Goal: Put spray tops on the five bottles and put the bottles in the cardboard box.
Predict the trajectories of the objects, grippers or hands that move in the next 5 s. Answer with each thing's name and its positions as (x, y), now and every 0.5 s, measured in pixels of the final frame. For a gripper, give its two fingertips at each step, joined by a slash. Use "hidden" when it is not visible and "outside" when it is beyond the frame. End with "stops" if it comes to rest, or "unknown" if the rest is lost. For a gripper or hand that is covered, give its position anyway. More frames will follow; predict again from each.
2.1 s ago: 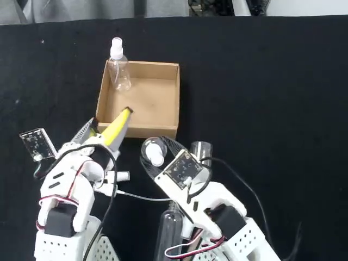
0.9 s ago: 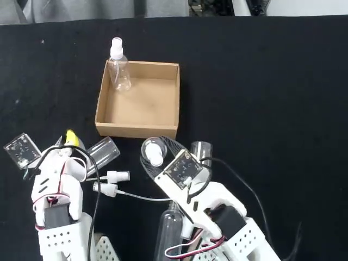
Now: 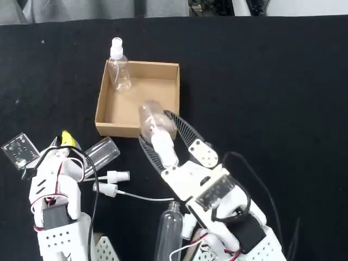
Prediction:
clear bottle with spray top: (157, 130) (141, 107) (124, 97) (113, 93) (117, 90) (121, 87) (119, 87) (117, 84) (117, 83) (117, 82) (120, 82)
right gripper: (139, 135)/(165, 110) (124, 113)/(150, 88) (110, 103)/(134, 86) (101, 98)/(124, 84) (105, 93)/(128, 83) (110, 91)/(132, 84) (110, 96)/(132, 86) (109, 94)/(131, 85) (110, 94)/(133, 85) (111, 94)/(136, 85) (115, 96)/(139, 86)

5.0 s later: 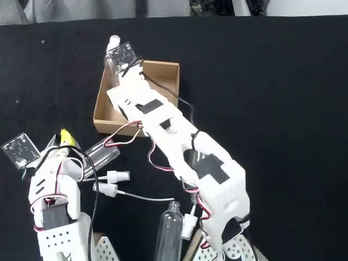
clear bottle with spray top: (120, 82) (122, 83) (122, 83) (122, 83) (122, 83) (122, 83) (115, 83) (111, 83) stops
right gripper: (115, 96)/(139, 86) (118, 102)/(141, 91) (121, 102)/(144, 92) (125, 103)/(147, 93) (133, 102)/(152, 94) (137, 97)/(156, 92) (128, 94)/(148, 88) (126, 92)/(146, 85) (130, 89)/(150, 82) (135, 88)/(156, 80) (140, 87)/(162, 78)

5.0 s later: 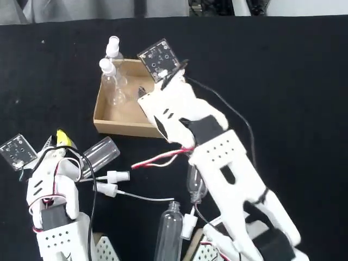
clear open bottle: (199, 171) (199, 171) (199, 171) (199, 171) (199, 171) (201, 171) (202, 171) (199, 170) (210, 158) (226, 147) (234, 146)
white spray top with tube: (191, 216) (191, 216) (191, 216) (191, 216) (191, 216) (191, 216) (192, 216) (190, 216) (189, 216) (189, 197) (191, 189)
right gripper: (140, 87)/(162, 78) (153, 114)/(175, 104) (163, 140)/(185, 129) (179, 145)/(202, 137) (185, 151)/(209, 145) (189, 158)/(213, 155) (193, 159)/(215, 159) (192, 156)/(214, 160) (207, 145)/(224, 156) (229, 135)/(239, 152) (238, 135)/(245, 153)

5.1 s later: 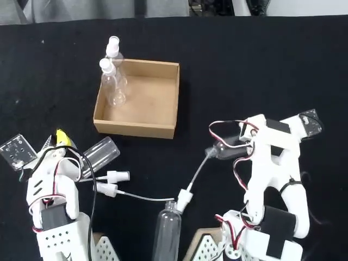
clear open bottle: (235, 146) (239, 152) stops
right gripper: (240, 135)/(246, 153) (239, 136)/(247, 160) (241, 136)/(249, 158) (246, 135)/(258, 151) (246, 142)/(262, 146) (246, 148)/(266, 142) (243, 153)/(261, 139) (238, 157)/(248, 137) (233, 163)/(236, 141) (233, 165)/(233, 143) (233, 163)/(232, 143)

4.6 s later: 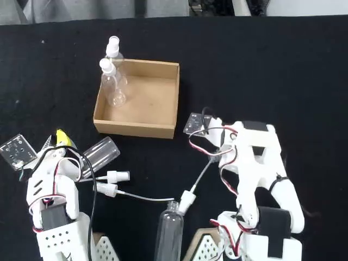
clear open bottle: (238, 153) (239, 152) (239, 152) (230, 153) (227, 153) (226, 153) (227, 154) (227, 155) (222, 152) (213, 150) (203, 150)
white spray top with tube: (194, 189) (194, 189) (179, 169) (168, 162) (165, 162) (164, 163) (164, 164) (164, 165) (164, 168) (165, 171) (165, 171)
right gripper: (233, 165)/(233, 143) (233, 163)/(232, 142) (231, 163)/(234, 143) (222, 163)/(226, 143) (220, 164)/(222, 144) (221, 164)/(221, 144) (222, 165)/(222, 145) (222, 164)/(223, 145) (215, 162)/(222, 143) (203, 160)/(218, 142) (192, 160)/(210, 144)

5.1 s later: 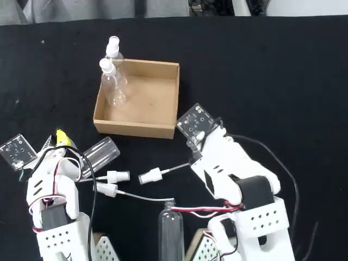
clear open bottle: (202, 150) (206, 146) (210, 141) (213, 140) (217, 139) (221, 138) stops
left gripper: (52, 135)/(58, 129) (50, 141)/(57, 135) (48, 148)/(57, 142) (50, 140)/(59, 137) (58, 135)/(69, 134) (84, 148)/(94, 151) (99, 162)/(107, 169) (106, 168)/(114, 176) (111, 169)/(118, 179) (116, 171)/(122, 182) (117, 173)/(123, 183)
right gripper: (191, 160)/(209, 144) (195, 153)/(215, 141) (198, 146)/(221, 139) (201, 144)/(224, 138) (205, 140)/(229, 137) (209, 138)/(233, 136) stops

